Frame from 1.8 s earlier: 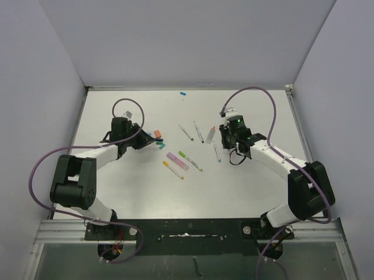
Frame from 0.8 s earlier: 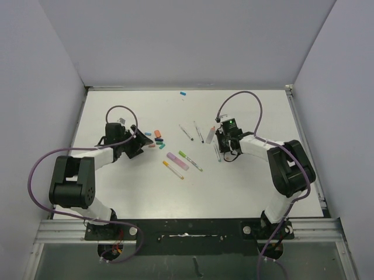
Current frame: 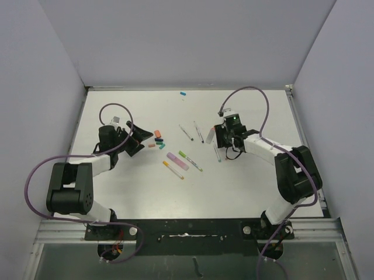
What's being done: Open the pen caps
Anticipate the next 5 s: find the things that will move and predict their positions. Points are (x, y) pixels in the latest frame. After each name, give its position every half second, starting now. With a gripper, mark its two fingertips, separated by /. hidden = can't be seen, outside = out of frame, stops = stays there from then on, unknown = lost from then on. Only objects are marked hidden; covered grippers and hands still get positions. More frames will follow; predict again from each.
lime green pen cap: (182, 154) (182, 154) hidden hidden hidden (182, 148) (179, 142) (178, 140) hidden hidden hidden
white pen with lime green end: (192, 162) (192, 162) (192, 162) (192, 162) (192, 161) (191, 157) (188, 150) stops
robot's left gripper: (144, 145)/(152, 134) (145, 144)/(153, 133) (144, 143)/(153, 132) (144, 143)/(153, 133) (145, 143)/(154, 133) (156, 141)/(166, 132) (168, 144)/(177, 136) (173, 142)/(179, 137) (176, 139)/(178, 137) (178, 137)/(179, 136) (181, 139)/(182, 138)
robot's right gripper: (218, 143)/(227, 141) (193, 150)/(204, 142) (187, 165)/(195, 157) (189, 165)/(196, 159) (190, 162)/(193, 159) (191, 159)/(192, 158) (187, 150)/(188, 149) (182, 149)/(184, 147) (180, 148)/(182, 147) stops

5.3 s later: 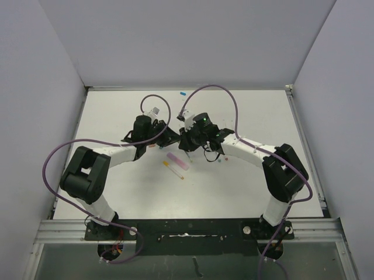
white pen with lime green end: (185, 150) (190, 156) (188, 146) hidden hidden hidden hidden hidden hidden hidden hidden
pink-purple highlighter cap: (171, 156) (171, 156) (171, 156) (171, 156) (171, 156) (171, 156) (171, 156) hidden hidden (171, 155) (172, 148)
robot's left gripper: (181, 138)/(182, 137) (168, 123)/(169, 122) (153, 124)/(154, 123) (146, 144)/(146, 143) (143, 149)/(146, 145) (137, 142)/(147, 130) (140, 137)/(148, 125) (141, 137)/(150, 126) (142, 137)/(150, 126) (148, 139)/(157, 129) (162, 142)/(173, 133)
robot's right gripper: (179, 147)/(181, 146) (182, 149)/(184, 148) (185, 145)/(187, 144) (180, 139)/(182, 138) (178, 140)/(180, 138) (176, 141)/(184, 135) (174, 155)/(184, 144) (174, 163)/(182, 153) (175, 164)/(182, 156) (177, 161)/(180, 158) (179, 146)/(182, 143)

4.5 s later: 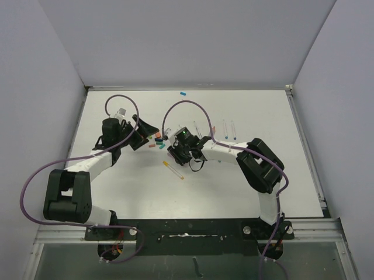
pink-purple highlighter cap: (171, 155) (172, 147) (172, 140) (172, 139) (171, 139) hidden (175, 135) (159, 121) (152, 132) (150, 146) (147, 153)
pink-purple highlighter body: (179, 160) hidden hidden hidden hidden hidden hidden (191, 155) (190, 151) hidden hidden
robot's left gripper: (148, 139)/(158, 129) (162, 142)/(173, 133) (170, 139)/(177, 133) (174, 135)/(175, 133) (175, 134)/(176, 133) (176, 134)/(178, 133) (176, 130)/(178, 129) (159, 115)/(160, 113) (156, 127)/(158, 125) (147, 142)/(149, 140) (147, 152)/(148, 150)
robot's right gripper: (177, 161)/(181, 157) (178, 146)/(182, 143) (174, 146)/(177, 144) (173, 145)/(176, 143) (170, 147)/(177, 142) (172, 147)/(175, 145) (173, 144)/(176, 142) (186, 158)/(189, 155) (187, 154)/(191, 151) (183, 149)/(186, 146) (176, 144)/(180, 142)

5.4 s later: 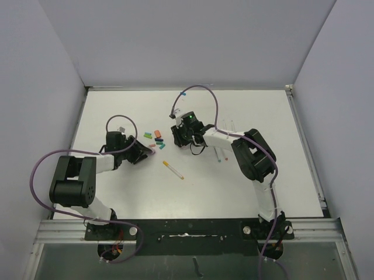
yellow pen cap: (165, 163) (165, 163) (165, 163) (165, 163) hidden hidden (166, 161) (172, 148) (168, 143) stops
white pen with yellow end: (174, 171) (174, 171) (174, 171) (174, 171) (174, 171) (174, 171) (175, 168) (181, 155) (177, 151) stops
robot's left gripper: (147, 155)/(150, 151) (141, 153)/(151, 141) (141, 146)/(150, 134) (142, 145)/(151, 133) (141, 144)/(149, 132) (141, 144)/(149, 132) (140, 144)/(148, 132) (153, 146)/(162, 136) (161, 143)/(169, 134) (166, 139)/(170, 134) (169, 138)/(170, 135)
robot's right gripper: (175, 143)/(179, 141) (173, 143)/(179, 139) (172, 144)/(182, 136) (166, 160)/(176, 148) (169, 172)/(176, 161) (170, 175)/(176, 167) (172, 171)/(173, 170) (180, 153)/(181, 151) (175, 151)/(176, 150) (172, 149)/(174, 148) (172, 147)/(173, 146)

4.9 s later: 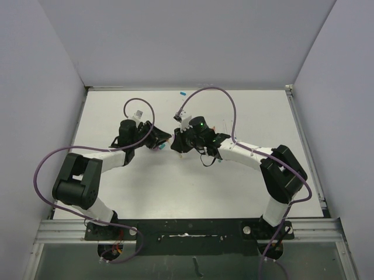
yellow pen cap: (168, 140) (169, 140) hidden hidden hidden hidden hidden (157, 153) (166, 150) (174, 148) (174, 148)
white pen with yellow end: (175, 149) (175, 149) (177, 148) (179, 147) (186, 152) (194, 158) (197, 150) (199, 152) (201, 154) stops
robot's left gripper: (169, 138)/(170, 135) (170, 137)/(171, 136) (174, 136)/(175, 135) (175, 134)/(175, 134) (174, 124)/(175, 123) (160, 118)/(161, 117) (158, 144)/(159, 143) (158, 152)/(159, 151) (159, 155)/(161, 153) (158, 155)/(161, 152) (157, 152)/(162, 148)
robot's right gripper: (172, 147)/(173, 146) (169, 149)/(175, 145) (170, 149)/(175, 146) (172, 147)/(174, 146) (178, 151)/(181, 149) (188, 160)/(191, 158) (190, 151)/(193, 149) (193, 152)/(195, 151) (198, 153)/(201, 152) stops

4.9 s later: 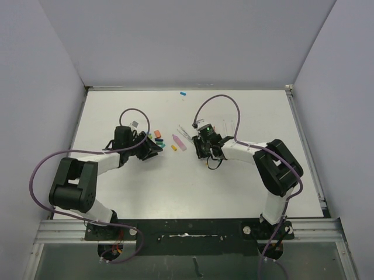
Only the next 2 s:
robot's left gripper: (158, 153)/(161, 149) (153, 152)/(164, 143) (142, 138)/(154, 128) (119, 136)/(133, 124) (106, 135)/(123, 123)
robot's right gripper: (198, 154)/(202, 152) (195, 153)/(205, 149) (207, 130)/(228, 127) (264, 132)/(284, 143) (282, 137)/(300, 154)

